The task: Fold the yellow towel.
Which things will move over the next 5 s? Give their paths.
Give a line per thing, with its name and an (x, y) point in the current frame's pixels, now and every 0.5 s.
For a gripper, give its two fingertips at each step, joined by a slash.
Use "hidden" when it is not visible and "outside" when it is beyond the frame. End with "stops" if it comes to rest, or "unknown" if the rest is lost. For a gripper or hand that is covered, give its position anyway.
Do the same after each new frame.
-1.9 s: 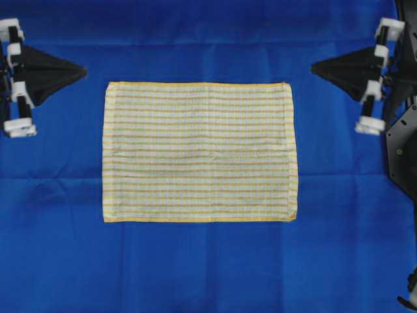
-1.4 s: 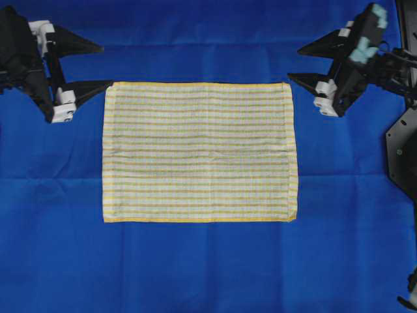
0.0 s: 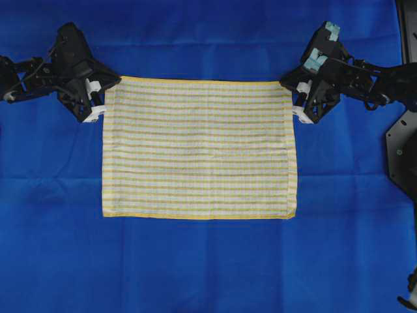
yellow checked towel: (199, 149) (199, 146) (200, 143) (200, 155) (199, 168) (199, 175) stops
robot's left gripper: (115, 77)/(117, 81) (115, 67)/(117, 71) (113, 77)/(115, 80) (108, 132)/(108, 136) (109, 186)/(108, 190) (112, 189)/(112, 194) (113, 187)/(112, 198) (116, 143)/(116, 179) (113, 115)/(119, 147) (113, 131)/(116, 153) (113, 142)/(114, 146)
robot's right gripper: (283, 82)/(287, 77) (289, 68)/(292, 64) (289, 75)/(292, 70) (292, 128)/(294, 123) (292, 181)/(293, 175) (291, 193)/(291, 187) (286, 209)/(289, 178) (287, 184)/(291, 150) (282, 150)/(294, 120) (282, 155)/(292, 130) (285, 147)/(287, 142)

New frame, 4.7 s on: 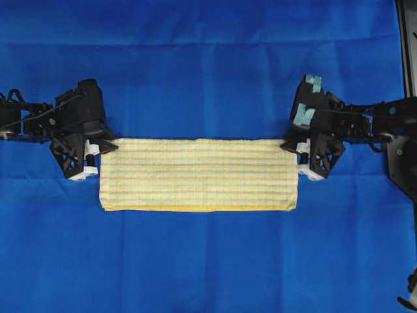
yellow checked towel: (199, 175) (200, 171) (202, 155) (202, 140) (211, 135) (227, 119) (236, 116) (246, 118) (244, 123) (236, 131) (221, 135)
robot's left gripper: (112, 138)/(113, 148) (114, 141)/(114, 145) (111, 137)/(111, 141) (106, 136)/(106, 141) (131, 188)/(130, 193) (203, 212)/(202, 217) (245, 219)/(244, 224) (263, 216)/(262, 221) (286, 219)/(285, 224) (230, 215)/(229, 219) (197, 221)/(196, 225)
robot's right gripper: (285, 149)/(289, 139) (285, 144)/(286, 140) (297, 133)/(298, 128) (298, 129)/(299, 124) (272, 77)/(274, 72) (248, 35)/(251, 31) (234, 21)/(237, 16) (248, 19)/(251, 15) (263, 21)/(266, 17) (221, 29)/(224, 25) (186, 35)/(189, 30)

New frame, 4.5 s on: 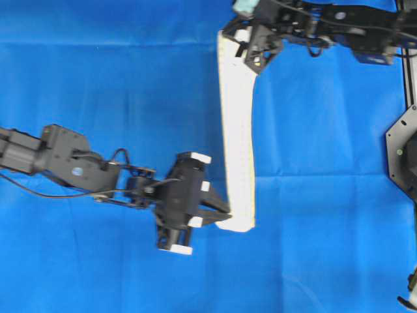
yellow checked towel: (237, 130) (221, 135) (207, 139) (194, 140) (194, 140) (194, 140) (194, 140) (194, 140) (193, 136) (193, 136) (194, 144)
robot's left gripper: (232, 215)/(231, 219) (197, 221)/(196, 225) (191, 216)/(189, 230) (169, 205)/(164, 232) (150, 139)/(150, 170) (142, 112)/(145, 144) (152, 46)/(163, 82) (165, 26)/(178, 55) (173, 42)/(174, 46) (173, 36)/(174, 40) (169, 38)/(171, 42)
robot's right gripper: (222, 29)/(225, 25) (187, 35)/(189, 30) (187, 42)/(191, 34) (195, 53)/(209, 28) (229, 78)/(240, 50) (240, 103)/(249, 71) (225, 61)/(241, 32) (215, 59)/(233, 34) (220, 50)/(223, 45) (221, 38)/(224, 34) (221, 37)/(224, 32)

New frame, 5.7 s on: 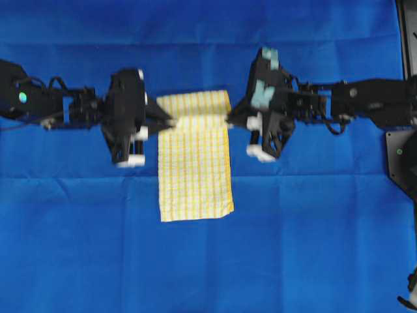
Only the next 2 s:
yellow checked towel: (195, 155) (195, 169) (195, 171) stops
robot's left gripper: (174, 121)/(174, 126) (172, 179)/(171, 184) (172, 191)/(171, 196) (167, 182)/(162, 209) (126, 169)/(119, 197)
robot's right gripper: (227, 120)/(229, 115) (230, 176)/(231, 170) (230, 187)/(230, 181) (227, 205)/(229, 169) (261, 194)/(260, 157)

